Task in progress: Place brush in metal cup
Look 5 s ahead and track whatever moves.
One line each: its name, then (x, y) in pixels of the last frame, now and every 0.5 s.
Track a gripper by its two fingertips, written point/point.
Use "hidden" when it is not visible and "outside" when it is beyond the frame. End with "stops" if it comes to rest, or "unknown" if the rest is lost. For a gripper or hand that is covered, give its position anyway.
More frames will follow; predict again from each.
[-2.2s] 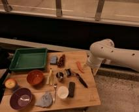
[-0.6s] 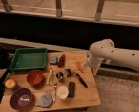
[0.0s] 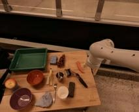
black-handled dish brush: (76, 77) (76, 77) (76, 77) (76, 77) (76, 77) (76, 77) (76, 77) (76, 77) (75, 77) (74, 76) (76, 73)
robot's right gripper: (84, 67)/(96, 73) (73, 70)/(86, 70) (70, 71)/(83, 69) (72, 73)/(83, 72) (73, 73)/(84, 72) (74, 74)/(85, 72) (74, 75)/(84, 74) (73, 77)/(80, 76) (77, 77)/(77, 77) (78, 76)/(79, 76) (80, 74)/(80, 74)

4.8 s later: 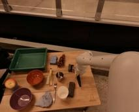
black-handled dish brush: (76, 75) (77, 71) (74, 69) (71, 68) (67, 69) (65, 71) (65, 73) (66, 75) (67, 77) (67, 78) (66, 79)
robot's right gripper: (79, 75)/(80, 75) (80, 71)/(81, 71) (79, 69)/(79, 69) (74, 68)/(75, 68) (70, 70)/(70, 69) (69, 70)/(69, 70) (67, 73)/(68, 73) (69, 75)/(70, 75) (70, 77)/(71, 76) (68, 80)/(72, 77) (65, 82)/(73, 76)

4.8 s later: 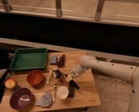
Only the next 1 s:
robot's right gripper: (65, 81)/(73, 76) (64, 81)/(72, 75) (65, 76)/(74, 70)

